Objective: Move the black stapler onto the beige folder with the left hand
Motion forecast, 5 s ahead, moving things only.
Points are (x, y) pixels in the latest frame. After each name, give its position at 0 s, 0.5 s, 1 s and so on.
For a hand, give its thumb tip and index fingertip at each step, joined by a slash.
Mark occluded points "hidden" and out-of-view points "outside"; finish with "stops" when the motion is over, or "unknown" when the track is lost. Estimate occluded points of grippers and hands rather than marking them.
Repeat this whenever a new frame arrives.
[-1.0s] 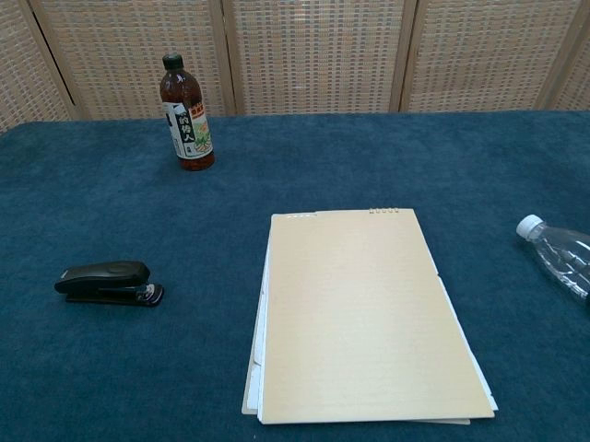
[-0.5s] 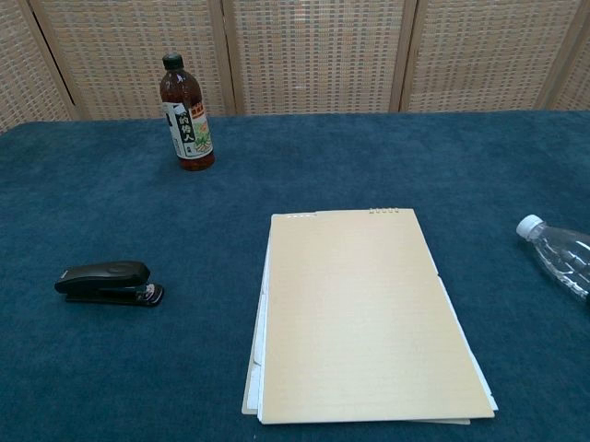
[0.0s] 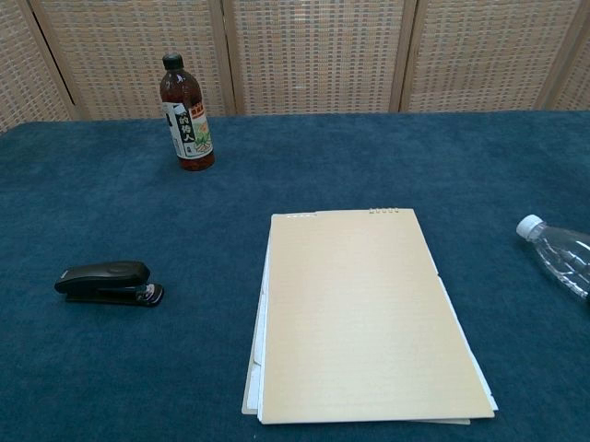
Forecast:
black stapler: (109, 284) (109, 284) (109, 284) (109, 284) (109, 284) (113, 280) (176, 249) (267, 234) (321, 268) (337, 298) (337, 304)
left robot hand: outside outside (63, 246)/(76, 204) (88, 265)/(98, 229) (96, 296)/(114, 258) (112, 290)/(121, 268) (174, 260)/(181, 235) (265, 246)/(273, 219) (321, 278)/(327, 249) (340, 307)/(346, 278) (327, 313)/(375, 213)

